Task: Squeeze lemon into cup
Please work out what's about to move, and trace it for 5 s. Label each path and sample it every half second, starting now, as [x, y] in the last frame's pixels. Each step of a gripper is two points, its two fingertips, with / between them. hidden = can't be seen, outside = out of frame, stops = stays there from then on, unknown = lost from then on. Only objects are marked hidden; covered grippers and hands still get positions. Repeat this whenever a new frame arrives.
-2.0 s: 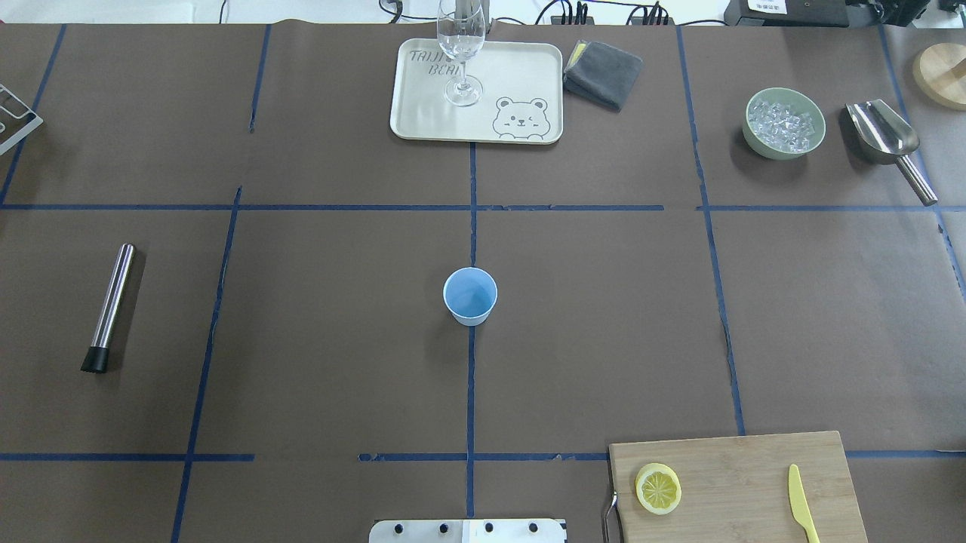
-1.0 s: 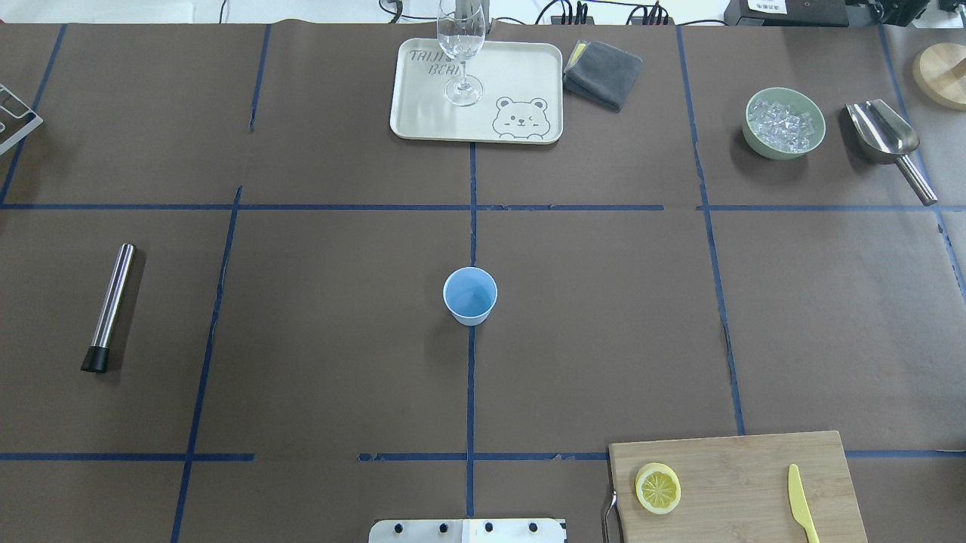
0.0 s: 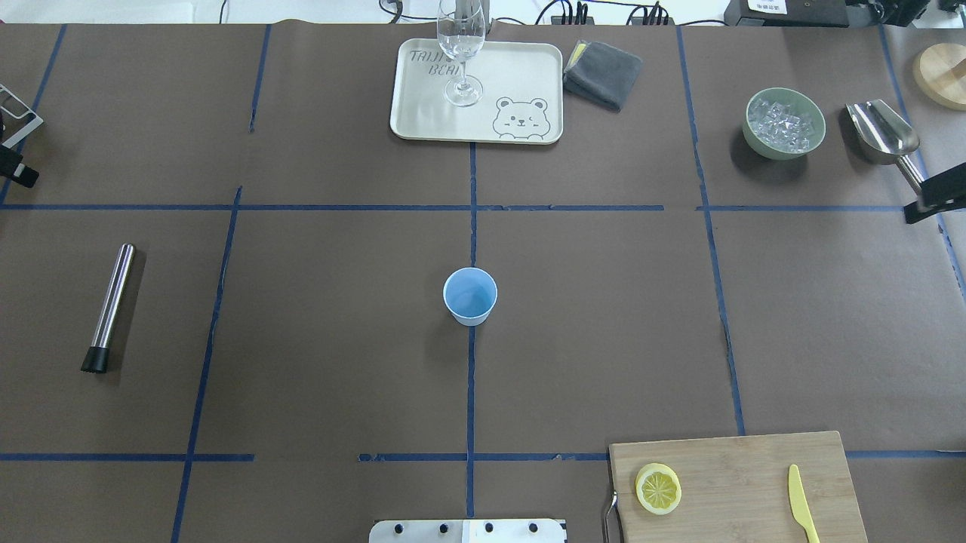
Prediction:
robot's right gripper: [865, 233]/[932, 241] [723, 328]/[788, 336] [655, 423]/[719, 428] [642, 460]/[705, 462] [627, 482]/[689, 480] [625, 487]/[687, 485] [630, 482]/[679, 481] [637, 476]/[677, 475] [645, 460]/[678, 461] stops

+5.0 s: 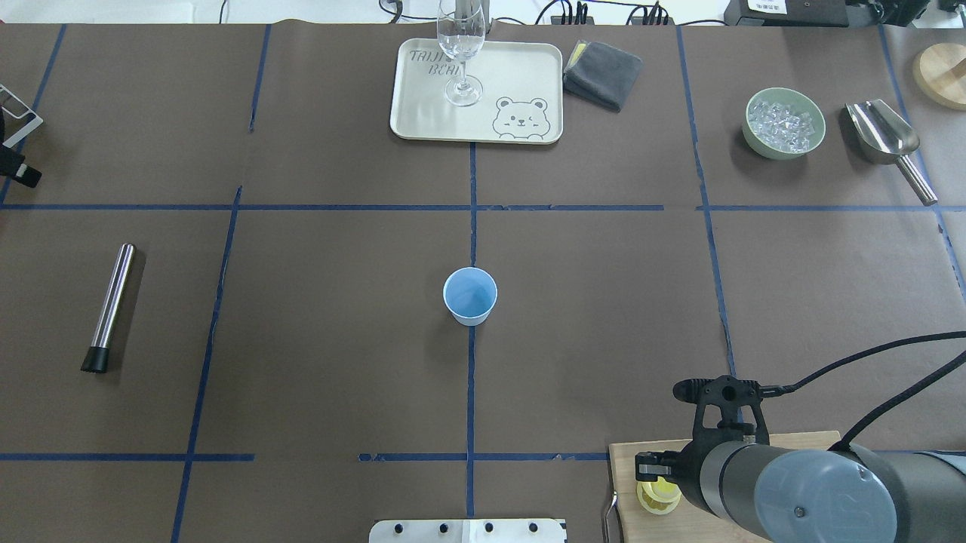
lemon slice: [663, 484] [663, 461] [637, 423] [541, 357] [462, 298] [461, 291] [464, 288] [467, 295] stops
lemon slice: [661, 487] [665, 469] [670, 428] [670, 427] hidden hidden hidden hidden hidden [670, 427] [670, 427]
robot's left gripper: outside/[36, 184] outside/[36, 183] outside/[37, 183] outside/[36, 182] outside/[36, 182] outside/[36, 182] outside/[36, 182] outside/[36, 182] [1, 193]/[56, 204] [55, 258]/[113, 264] [69, 275]/[125, 279]
robot's right gripper: [651, 460]/[676, 460] [653, 433]/[679, 436] [600, 387]/[626, 392] [512, 324]/[539, 329] [455, 281]/[480, 286] [452, 273]/[476, 277] [450, 270]/[483, 275] [437, 266]/[498, 276] [480, 250]/[544, 255] [583, 210]/[650, 207] [678, 181]/[744, 173]

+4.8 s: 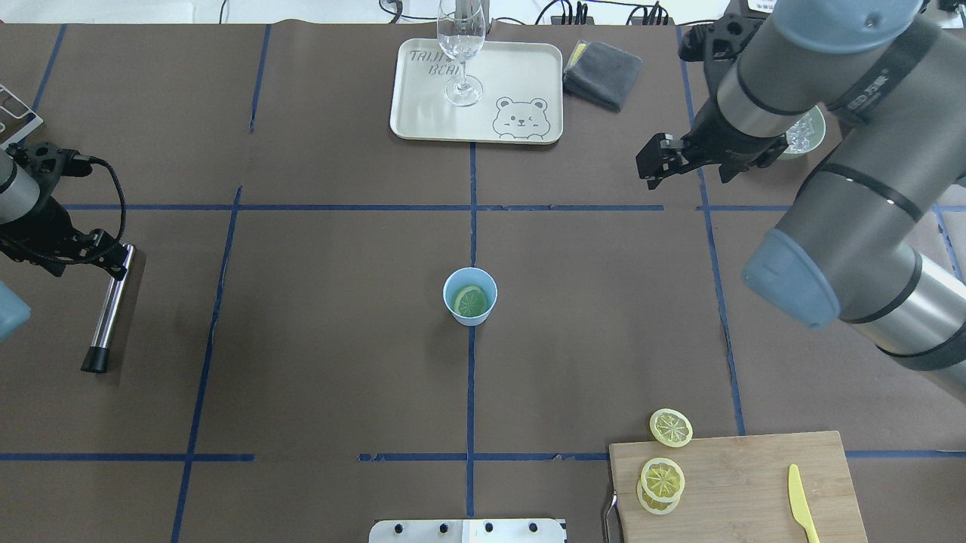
steel muddler with black tip: [110, 308] [110, 308] [110, 308] [111, 308] [122, 283] [156, 201] [221, 129] [299, 71] [344, 57] [384, 111] [424, 165]
robot's left gripper: [65, 273]/[121, 277] [82, 277]/[136, 281] [96, 279]/[146, 283] [116, 284]/[133, 285] [119, 277]/[136, 279] [144, 190]/[162, 194] [209, 87]/[229, 92] [298, 33]/[319, 40] [349, 6]/[371, 13] [387, 48]/[409, 55] [409, 132]/[432, 138]
robot's right gripper: [652, 185]/[719, 179] [697, 176]/[763, 168] [701, 173]/[767, 166] [703, 170]/[770, 162] [709, 166]/[776, 159] [742, 160]/[810, 157] [827, 169]/[896, 163] [964, 170]/outside outside outside outside

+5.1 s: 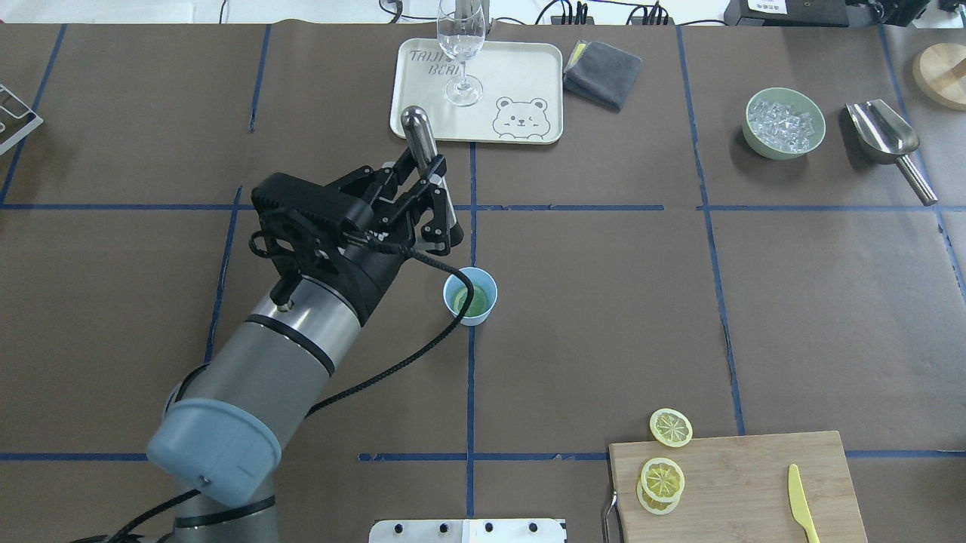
steel muddler with black tip: [433, 178] [442, 215] [451, 252] [463, 259] [465, 264] [466, 267] [467, 270] [470, 260] [473, 247] [434, 190] [359, 181]
robot's left gripper: [415, 153]/[438, 160] [435, 219]/[456, 226] [444, 234]/[464, 241] [453, 236]/[473, 243] [452, 242]/[471, 249] [456, 245]/[475, 252] [455, 249]/[473, 256] [458, 248]/[477, 256] [460, 215]/[481, 224] [428, 154]/[448, 166] [365, 133]/[383, 147]

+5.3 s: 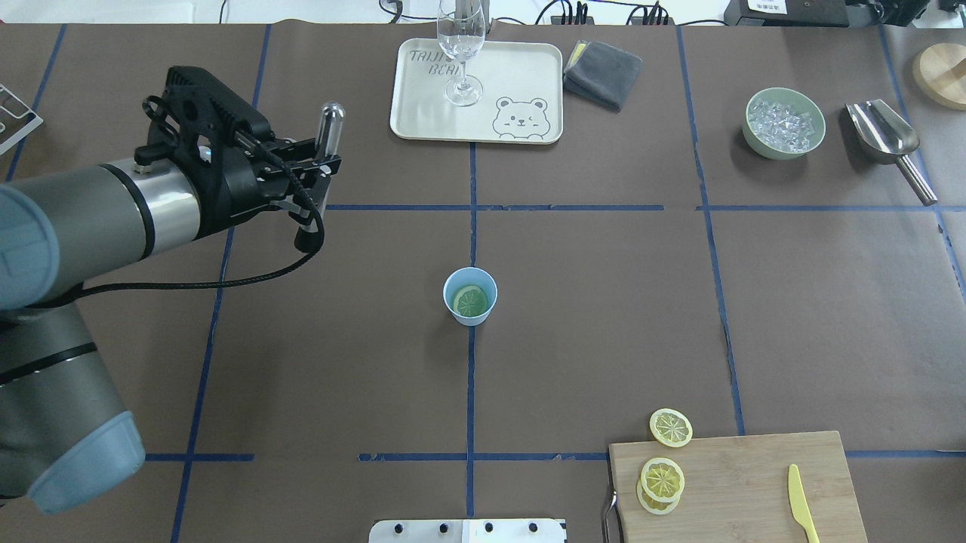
steel muddler with black tip: [320, 176] [251, 233] [202, 261] [193, 289] [181, 300] [159, 295] [133, 284] [135, 285] stops
robot's left gripper: [319, 152]/[337, 165] [255, 200]/[272, 210] [210, 228]/[229, 236] [196, 259]/[215, 263] [181, 272]/[199, 275] [139, 263]/[158, 265] [129, 258]/[147, 260] [110, 254]/[164, 260] [82, 207]/[147, 213] outside/[7, 154] outside

